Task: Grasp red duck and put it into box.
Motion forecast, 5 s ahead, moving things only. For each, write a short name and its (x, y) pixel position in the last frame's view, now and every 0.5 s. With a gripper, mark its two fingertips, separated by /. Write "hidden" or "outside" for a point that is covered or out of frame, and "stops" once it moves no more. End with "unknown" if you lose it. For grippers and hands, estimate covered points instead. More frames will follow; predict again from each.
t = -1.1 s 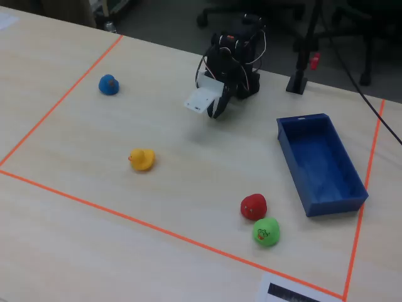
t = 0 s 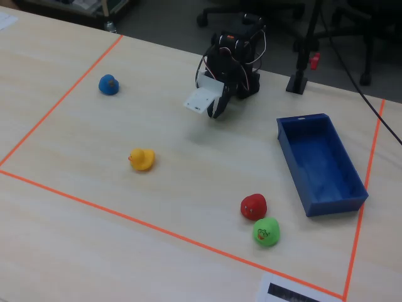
red duck: (254, 207) (254, 207) (254, 207) (254, 207) (254, 207) (254, 207) (254, 207) (254, 207) (258, 202) (277, 175) (297, 149)
black gripper: (210, 117)/(215, 118) (211, 117)/(215, 119) (211, 118)/(215, 119) (196, 121)/(205, 124) (198, 128)/(223, 135) (214, 149)/(243, 152) (239, 173)/(269, 171) (243, 194)/(273, 192) (243, 197)/(272, 196) (263, 175)/(288, 175) (284, 152)/(303, 153)

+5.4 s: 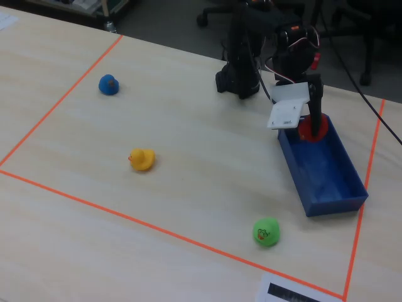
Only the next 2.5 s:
red duck: (313, 128) (312, 137) (311, 146) (312, 156) (314, 166) (316, 176)
black gripper: (300, 134)/(315, 137) (278, 131)/(290, 132) (257, 127)/(265, 127) (240, 124)/(246, 124) (229, 122)/(234, 123) (219, 120)/(223, 121)

